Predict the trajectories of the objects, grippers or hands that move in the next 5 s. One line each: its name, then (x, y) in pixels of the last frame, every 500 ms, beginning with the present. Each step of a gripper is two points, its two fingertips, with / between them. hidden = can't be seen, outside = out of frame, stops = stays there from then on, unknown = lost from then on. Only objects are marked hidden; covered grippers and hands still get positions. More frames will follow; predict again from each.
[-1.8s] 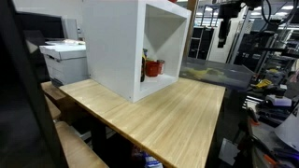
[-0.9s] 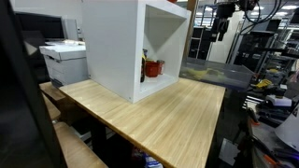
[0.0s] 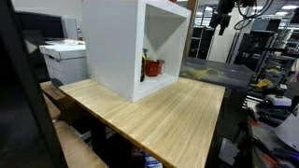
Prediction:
gripper: (220, 36)/(212, 36) (212, 37)/(202, 37) (207, 48)/(196, 48) (208, 50)/(197, 50) (206, 50)/(196, 50) (205, 54)/(197, 56) (201, 62)/(195, 64) (199, 65)/(193, 68) (198, 67)/(192, 70) (198, 70)/(192, 73) (198, 70)/(194, 72)

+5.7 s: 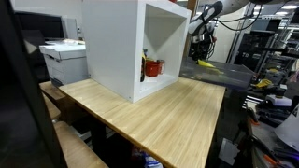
yellow toy banana: (205, 64) (206, 51) (206, 36) (205, 25) (203, 17) (202, 10) (201, 3) hidden hidden hidden hidden
gripper: (201, 63)/(198, 64) (202, 49)/(199, 50) (202, 33)/(198, 33) (200, 22)/(197, 23) (199, 14)/(197, 14) (197, 6)/(196, 7) outside outside outside outside outside

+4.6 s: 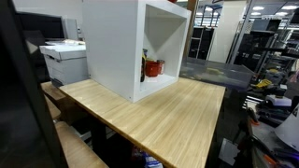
gripper: outside outside outside outside outside outside outside (199, 20)/(192, 22) (207, 30)/(199, 32) (211, 38)/(202, 40) (212, 46)/(203, 48)

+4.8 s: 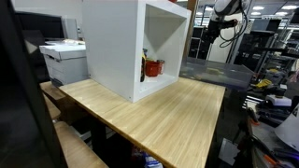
gripper: (212, 43)/(203, 45) (214, 50)/(204, 52) (213, 55)/(201, 55) (211, 57)/(199, 57) (218, 59)/(206, 58) (218, 61)/(207, 60) (214, 62)/(203, 62) (215, 63)/(204, 65) (217, 65)/(205, 67) stops

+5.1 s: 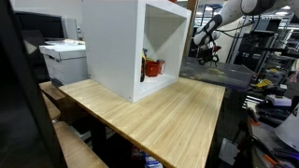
yellow block: (215, 71) (215, 71) (215, 71) (215, 71) (215, 71) (215, 71) (215, 71) (215, 71) (214, 71) (211, 71) (206, 71)
gripper: (216, 67)/(205, 69) (214, 69)/(207, 71) (210, 68)/(207, 69) (204, 69)/(204, 69) (204, 67)/(204, 68) (208, 67)/(208, 67) (212, 68)/(212, 68) (212, 68)/(212, 68) (211, 68)/(210, 68) (209, 69)/(208, 69) (204, 69)/(203, 70)

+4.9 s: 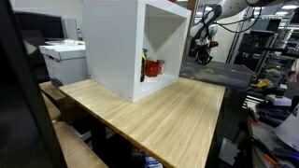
yellow block: (207, 71) (201, 71) (200, 72) (199, 72) (199, 72) (199, 72) (200, 72) (199, 71) (201, 64) (204, 57) (206, 53)
gripper: (205, 69)/(205, 70) (201, 69)/(200, 69) (208, 65)/(203, 66) (210, 65)/(200, 65) (208, 67)/(198, 66) (210, 70)/(201, 69) (209, 71)/(203, 70) (207, 70)/(204, 70) (206, 63)/(203, 62) (209, 53)/(206, 52) (210, 47)/(206, 47)

